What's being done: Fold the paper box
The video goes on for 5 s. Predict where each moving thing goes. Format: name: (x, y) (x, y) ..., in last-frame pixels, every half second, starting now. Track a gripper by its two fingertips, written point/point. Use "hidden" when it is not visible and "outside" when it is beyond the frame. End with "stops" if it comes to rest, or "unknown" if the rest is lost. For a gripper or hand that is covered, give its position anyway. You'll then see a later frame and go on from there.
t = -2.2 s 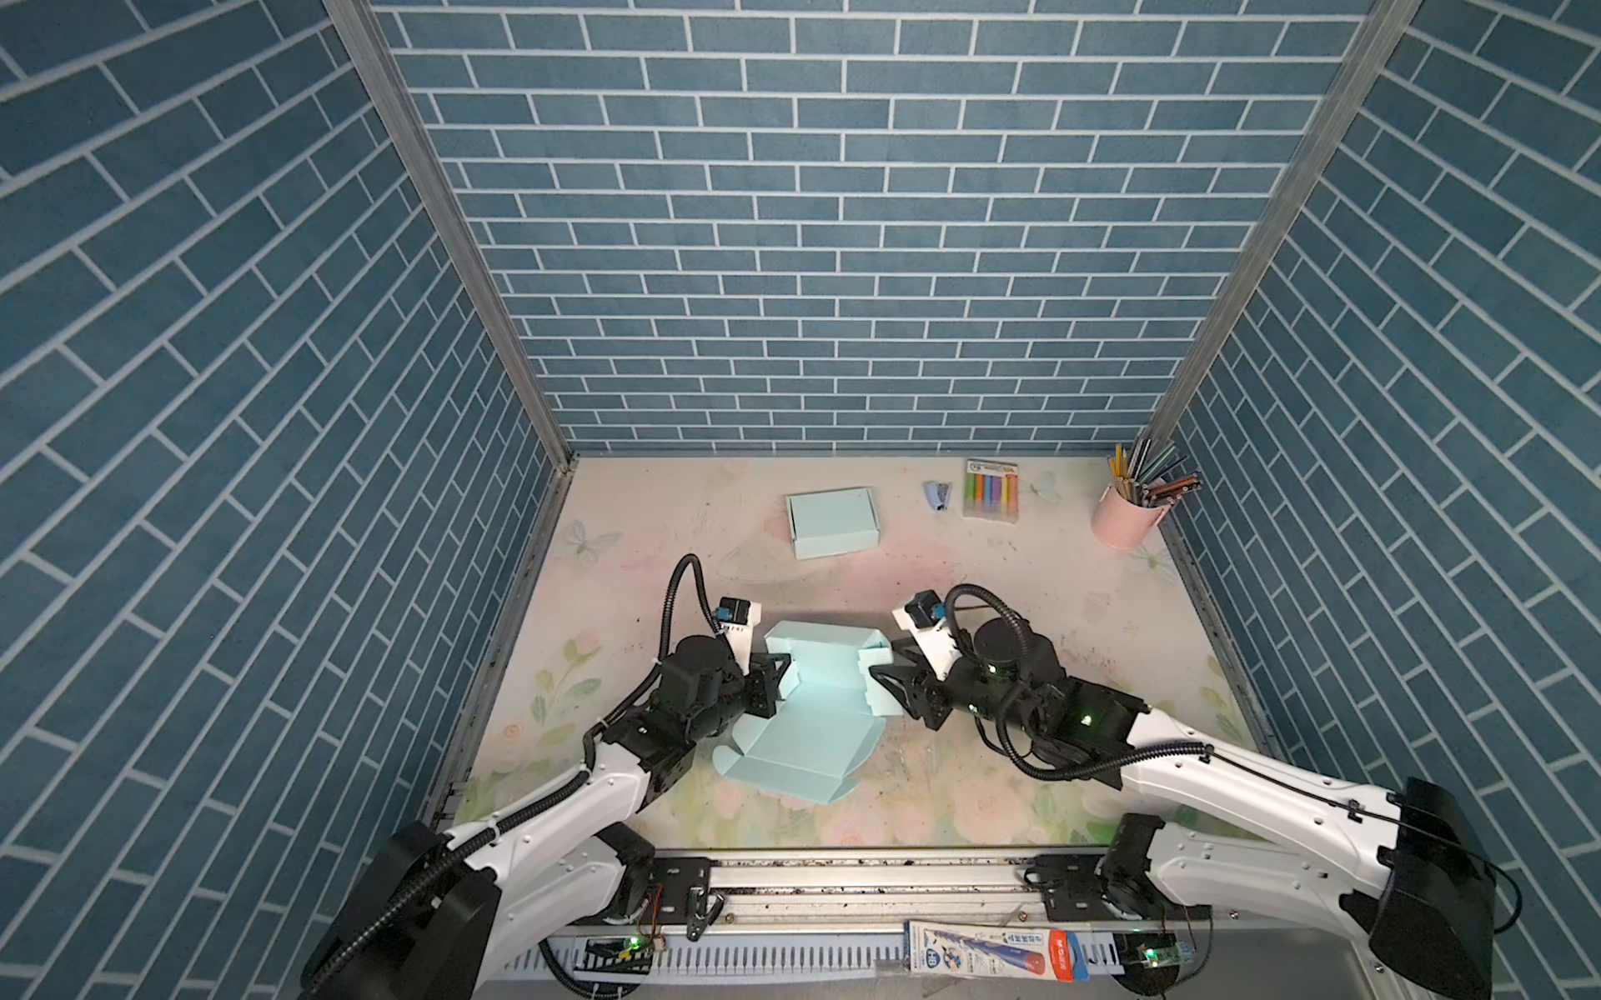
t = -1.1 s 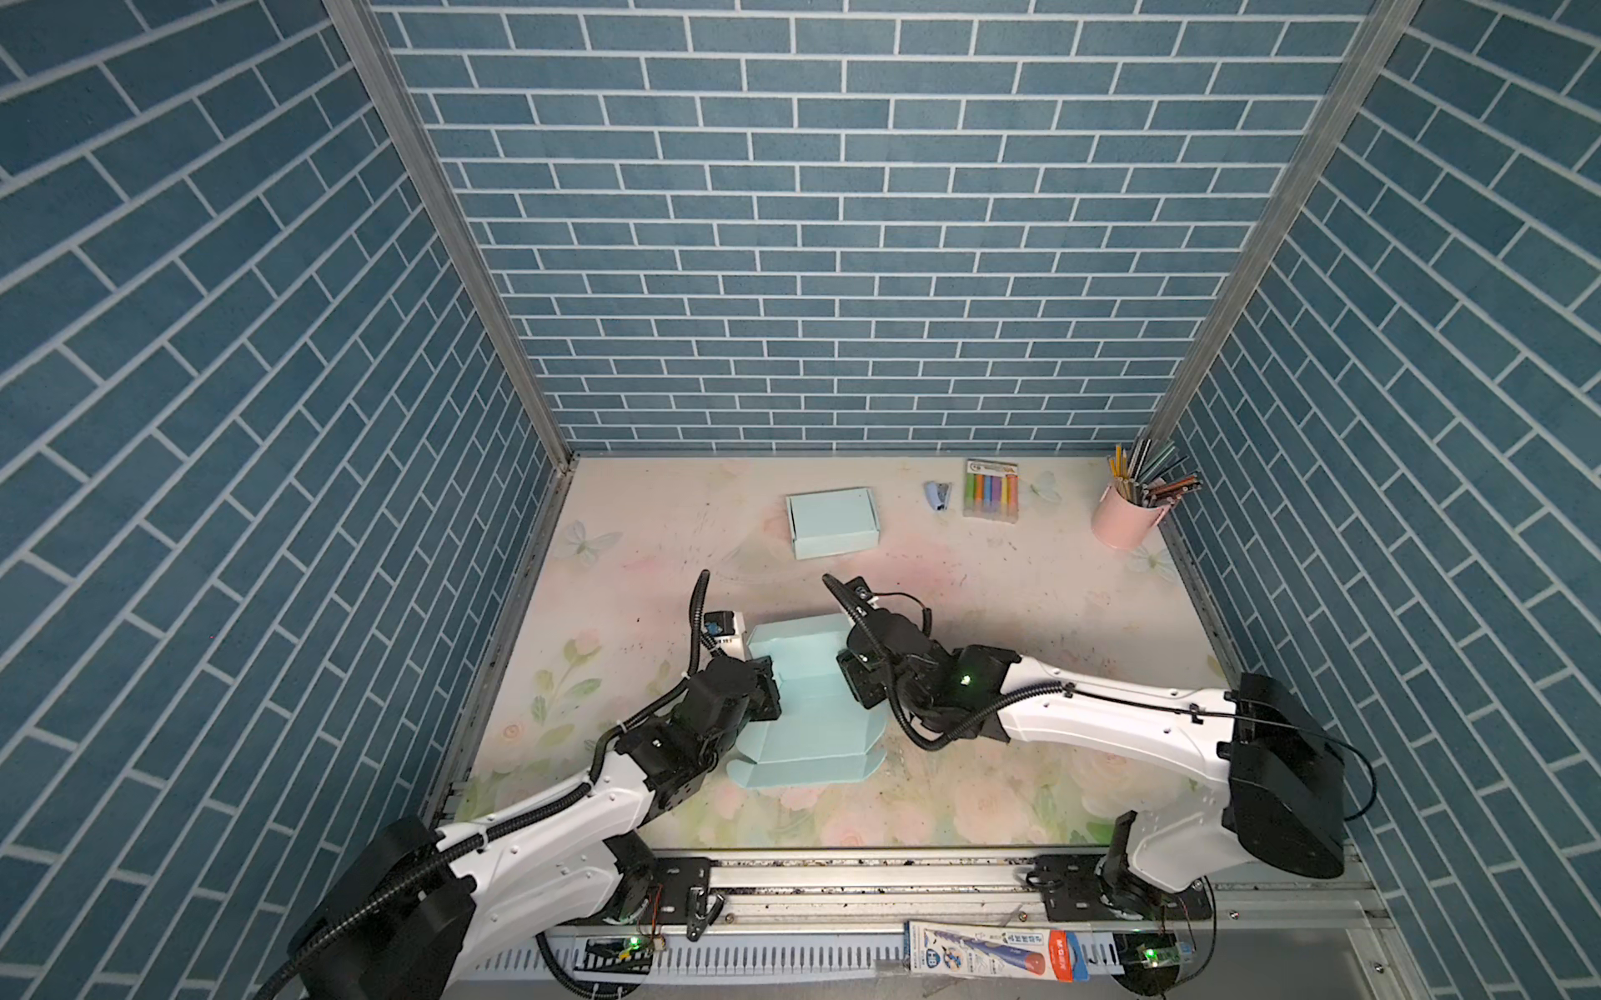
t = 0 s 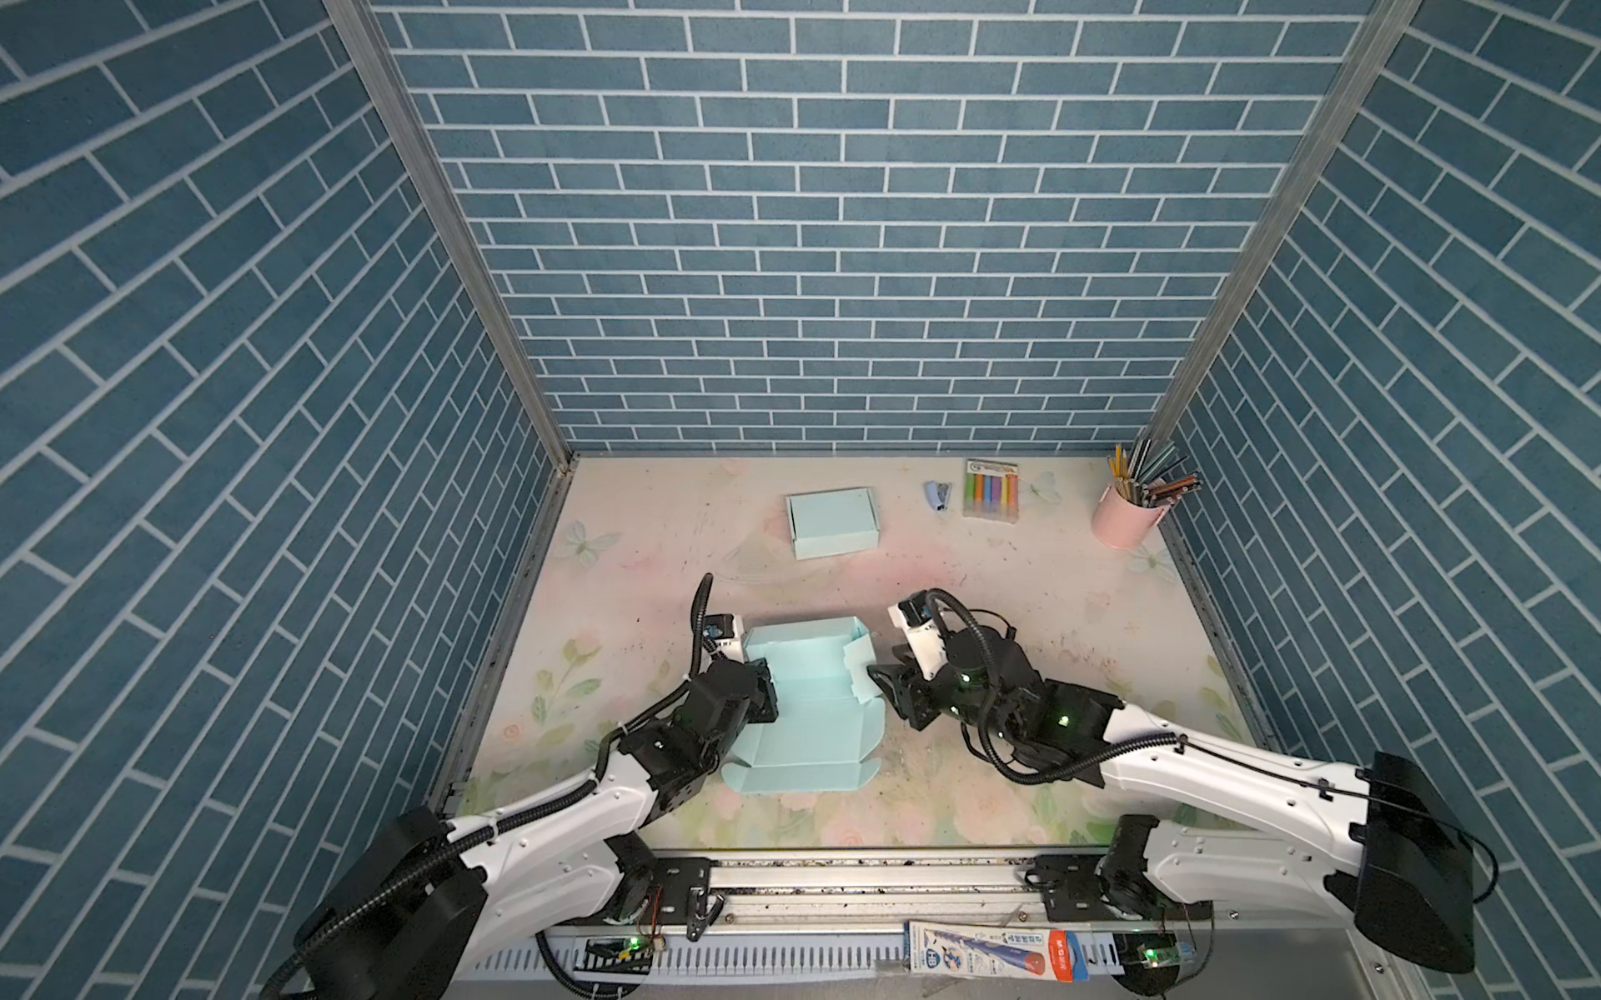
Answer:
light blue paper box: (808, 705) (808, 705) (813, 697) (828, 692) (841, 686) (842, 685) (837, 687) (843, 717) (850, 751) (849, 767) (850, 777)
robot's left gripper: (762, 663)/(764, 663) (763, 664)/(765, 664) (763, 661)/(765, 661) (778, 655)/(780, 654) (788, 652)/(790, 651) (790, 652)/(792, 652) (792, 647)/(795, 647) (801, 644)/(803, 645) (843, 672)/(845, 674) (852, 688)/(853, 689) (857, 696)/(860, 700)
robot's right gripper: (870, 668)/(894, 650) (856, 656)/(870, 646) (850, 639)/(866, 630) (873, 623)/(883, 619) (884, 612)/(894, 608) (887, 609)/(891, 607) (887, 624)/(920, 613) (885, 629)/(927, 611) (897, 630)/(925, 623) (867, 681)/(889, 673) (877, 689)/(901, 684)

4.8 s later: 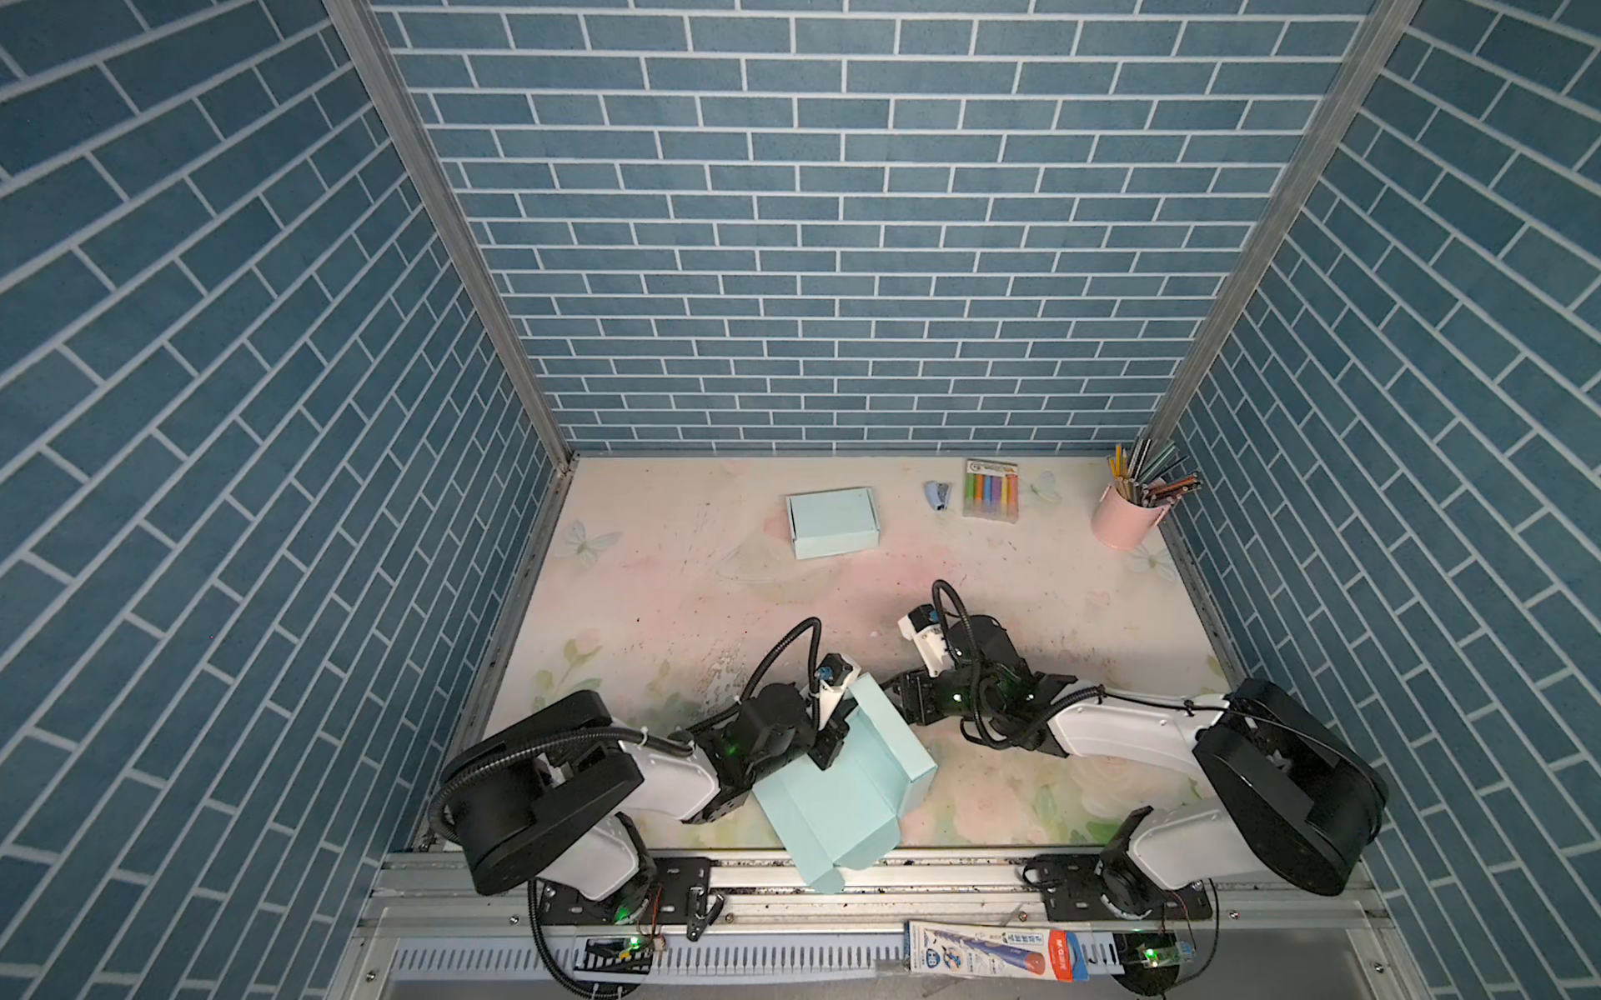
light blue paper box: (848, 777) (853, 776) (859, 775) (869, 769) (898, 741) (919, 725) (925, 717) (926, 710) (926, 705) (885, 668) (860, 670)
robot's left gripper: (855, 698)/(857, 700) (857, 694)/(863, 700) (843, 699)/(862, 717) (802, 707)/(840, 730) (763, 699)/(804, 704) (775, 720)/(816, 721) (800, 726)/(842, 720) (856, 713)/(880, 706) (867, 692)/(867, 691) (848, 640)/(848, 640) (848, 631)/(848, 632)
robot's right gripper: (870, 696)/(891, 690) (879, 677)/(903, 671) (870, 680)/(909, 660) (877, 715)/(919, 689) (921, 691)/(957, 679) (947, 687)/(979, 683) (957, 676)/(986, 678) (962, 677)/(989, 679) (960, 687)/(992, 686) (970, 681)/(1007, 670) (955, 653)/(989, 620)

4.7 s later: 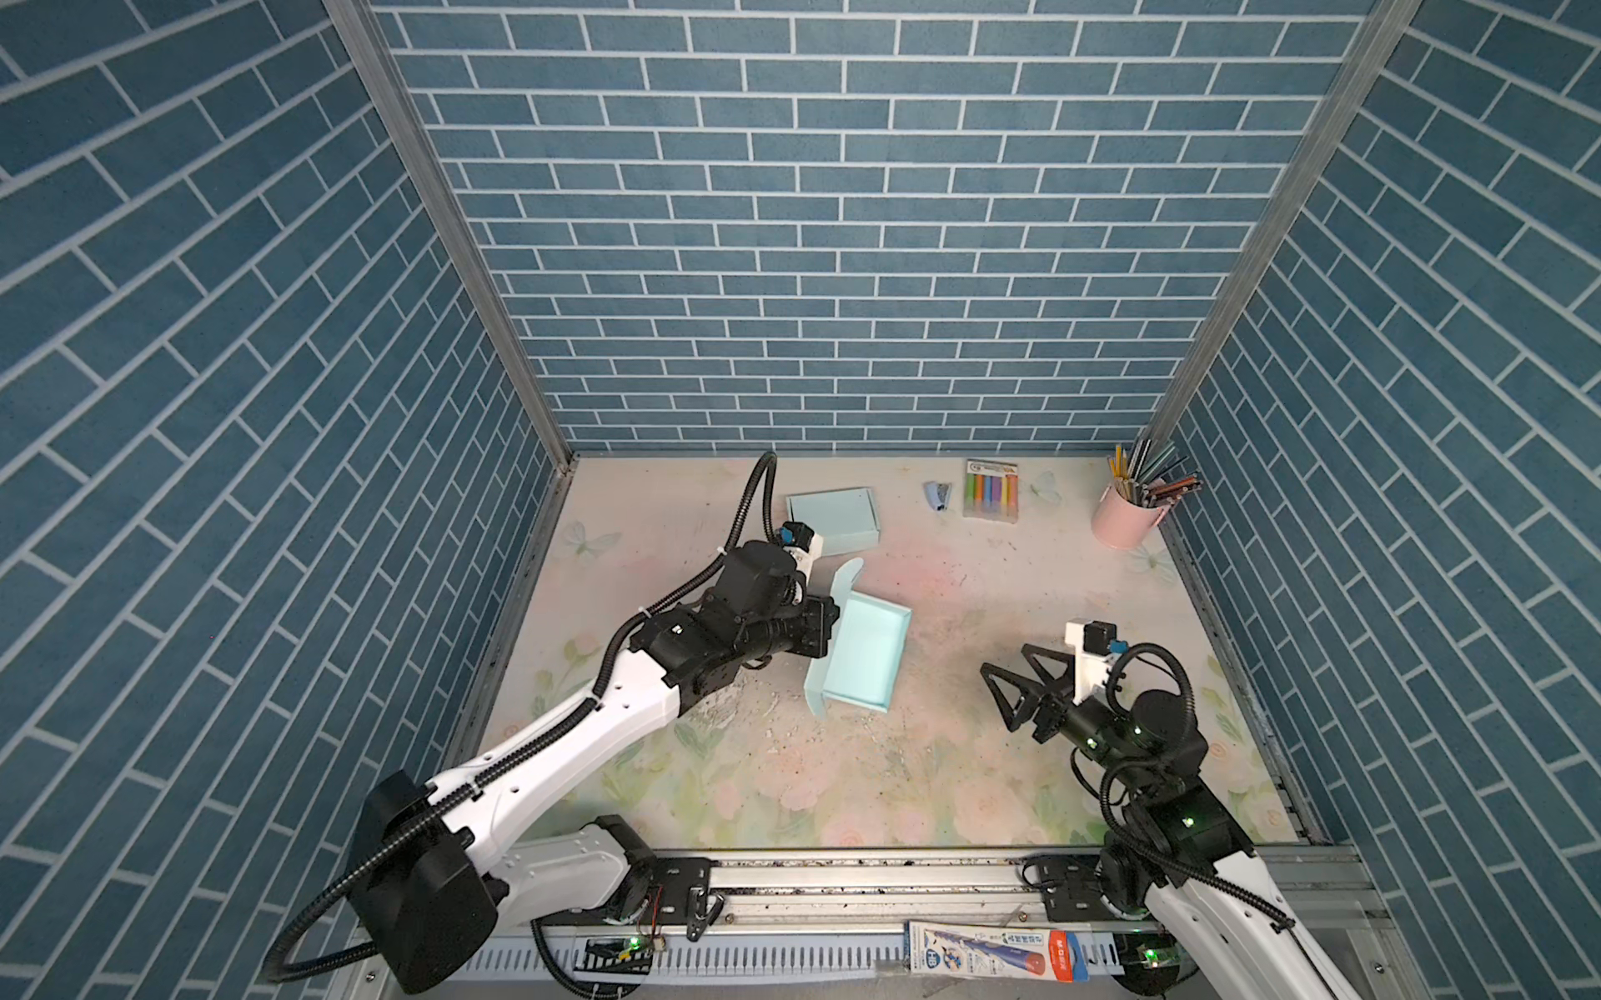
light blue paper box: (858, 645) (861, 687) (857, 695) (854, 699) (847, 700) (849, 692) (853, 687) (853, 687) (848, 682) (863, 672) (870, 667)
robot's left gripper: (838, 613)/(838, 613) (853, 638)/(853, 639) (863, 651)/(863, 652) (855, 644)/(855, 645) (857, 649)/(857, 649) (827, 622)/(861, 658) (767, 667)/(813, 683) (791, 681)/(806, 686) (786, 688)/(787, 688) (800, 680)/(800, 681) (812, 680)/(812, 680)
robot's right gripper: (984, 666)/(1022, 649) (932, 655)/(957, 606) (895, 643)/(906, 595) (891, 645)/(894, 629) (894, 636)/(896, 628) (898, 636)/(899, 632) (902, 639)/(904, 636) (903, 642)/(904, 637) (903, 642)/(904, 637) (897, 638)/(901, 628) (899, 624)/(905, 613)

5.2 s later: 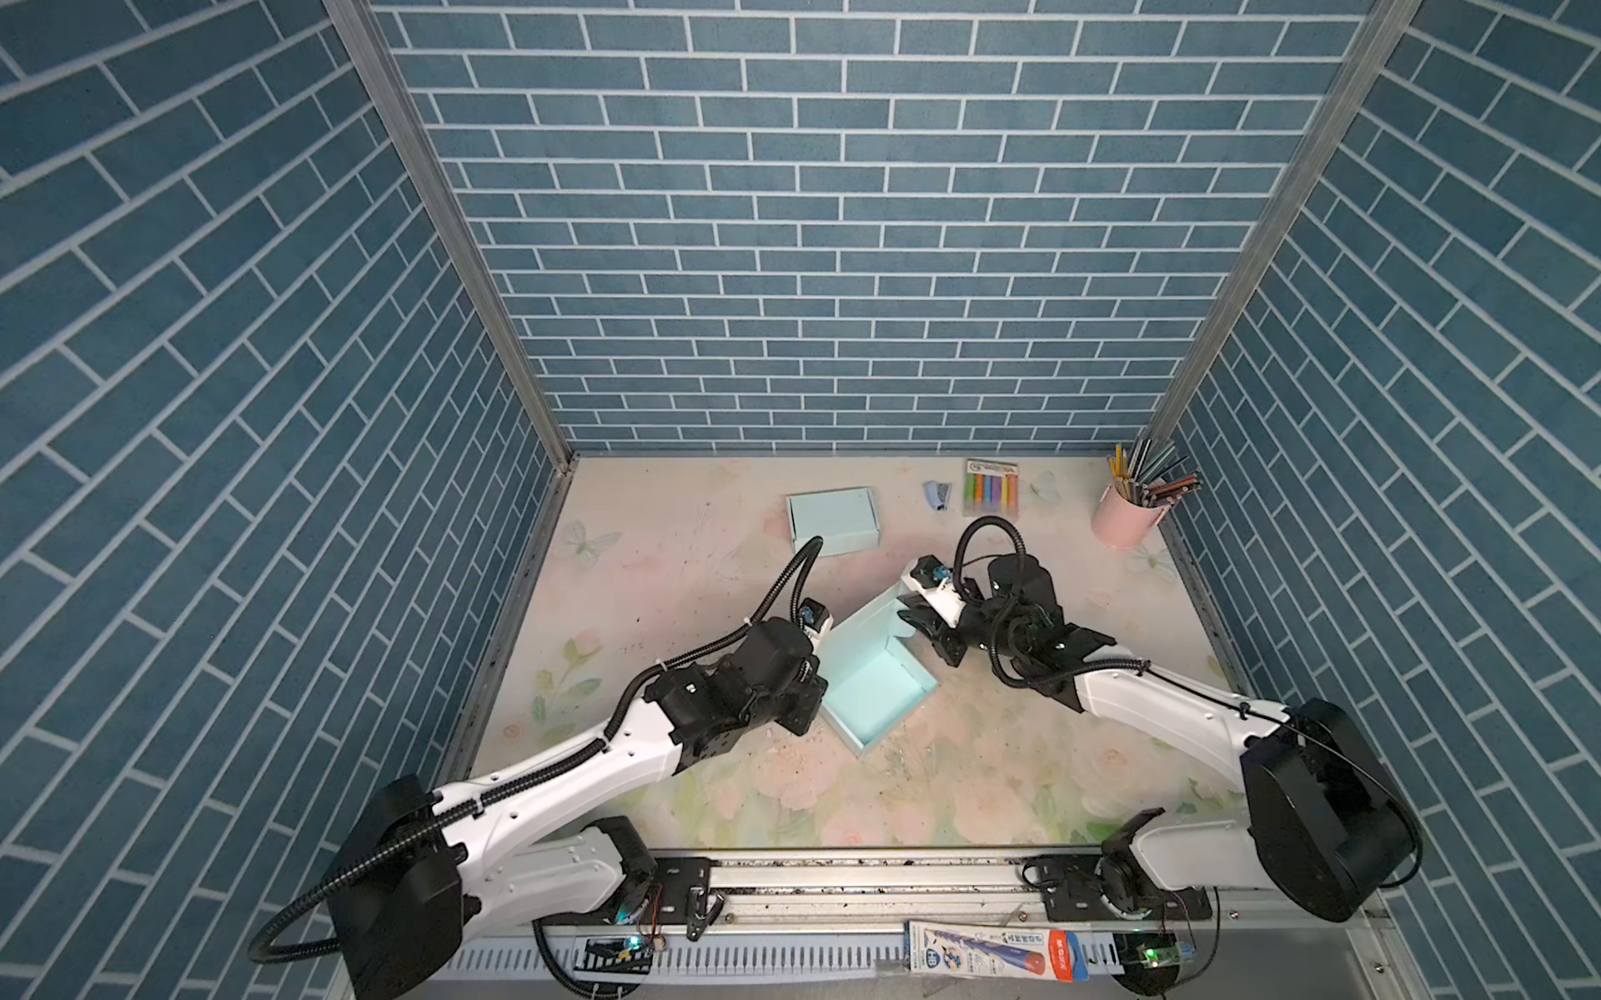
light blue paper box: (873, 665) (873, 662) (863, 640) (863, 623) (865, 614) (868, 610) (868, 614) (878, 629) (887, 637) (896, 642) (901, 650)
robot's left gripper: (814, 679)/(814, 679) (815, 672)/(815, 672) (811, 621)/(812, 621) (814, 600)/(814, 600) (819, 598)/(819, 598) (823, 594)/(824, 594) (824, 598)/(824, 598) (833, 608)/(833, 608) (845, 617)/(845, 617) stops
robot's right gripper: (899, 614)/(905, 604) (902, 612)/(905, 607) (908, 609)/(911, 607) (901, 594)/(908, 591) (899, 583)/(907, 580) (901, 580)/(909, 578) (902, 582)/(910, 580) (911, 608)/(923, 604) (906, 645)/(938, 632) (926, 651)/(961, 635) (915, 562)/(964, 546)

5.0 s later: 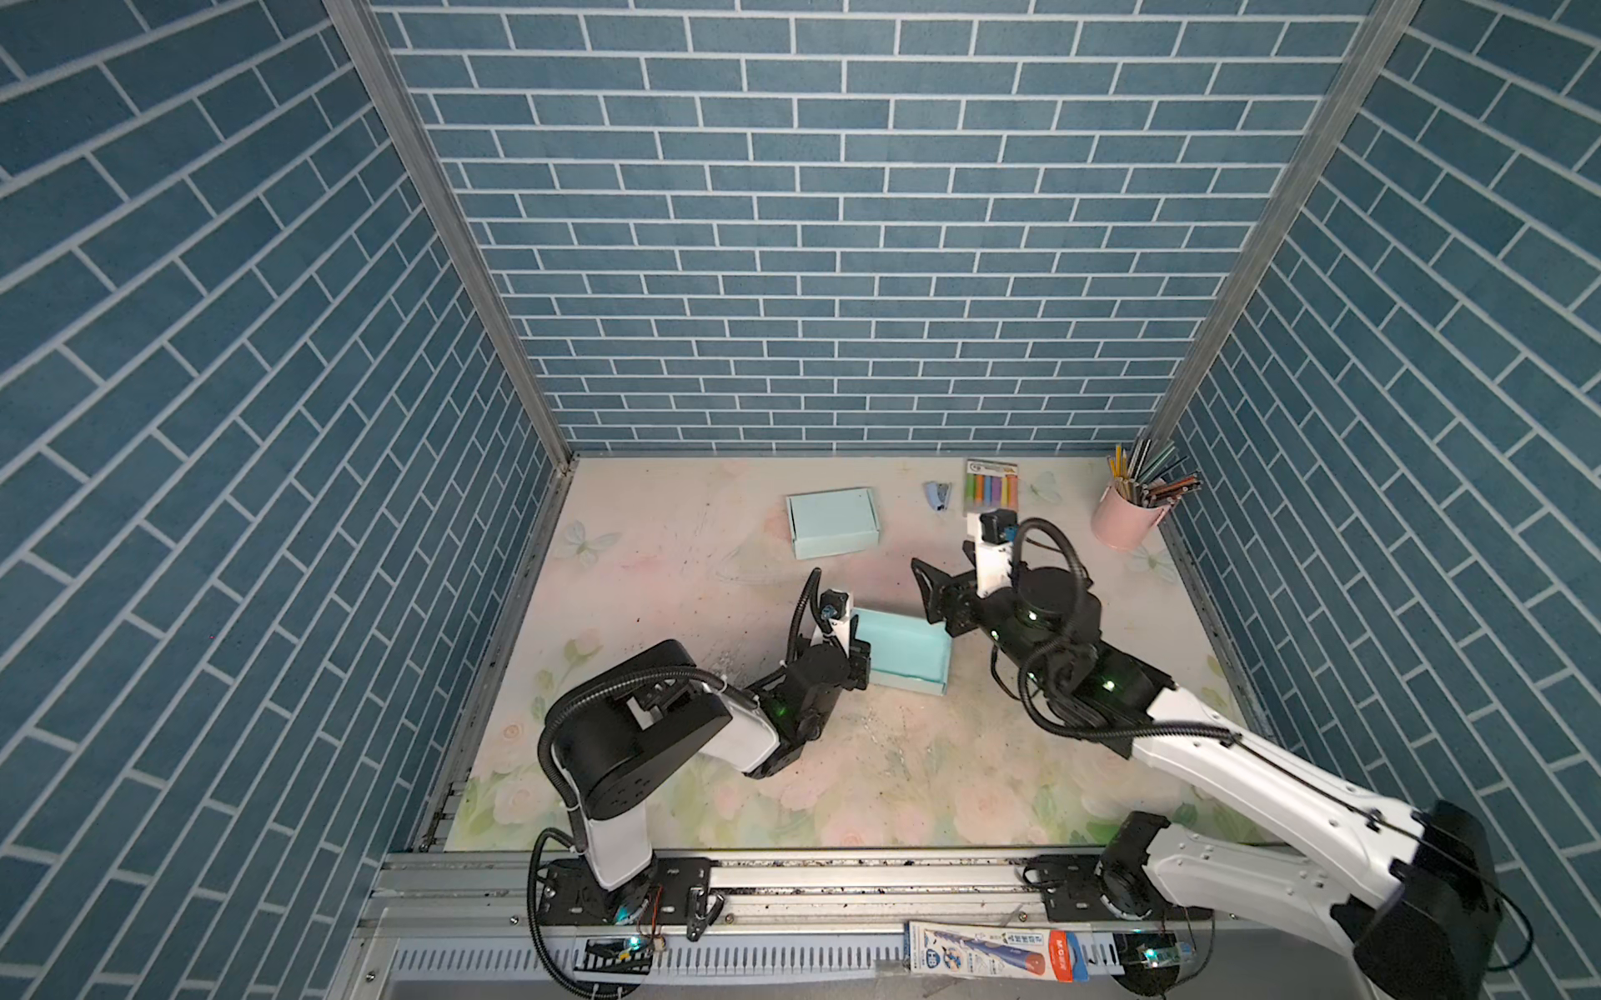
robot's left gripper: (856, 619)/(856, 619) (861, 632)/(870, 635) (846, 676)/(888, 700) (827, 680)/(872, 713) (848, 618)/(884, 633) (855, 634)/(876, 642) (858, 649)/(870, 654) (842, 651)/(862, 657) (834, 684)/(867, 697) (847, 697)/(880, 710) (865, 699)/(896, 713)
robot's right gripper: (915, 562)/(964, 546) (910, 624)/(951, 610) (908, 637)/(947, 624) (909, 652)/(946, 640) (922, 650)/(968, 640) (944, 674)/(983, 681) (929, 654)/(956, 655) (929, 650)/(971, 650) (934, 697)/(979, 691) (932, 706)/(975, 702) (918, 710)/(960, 703)

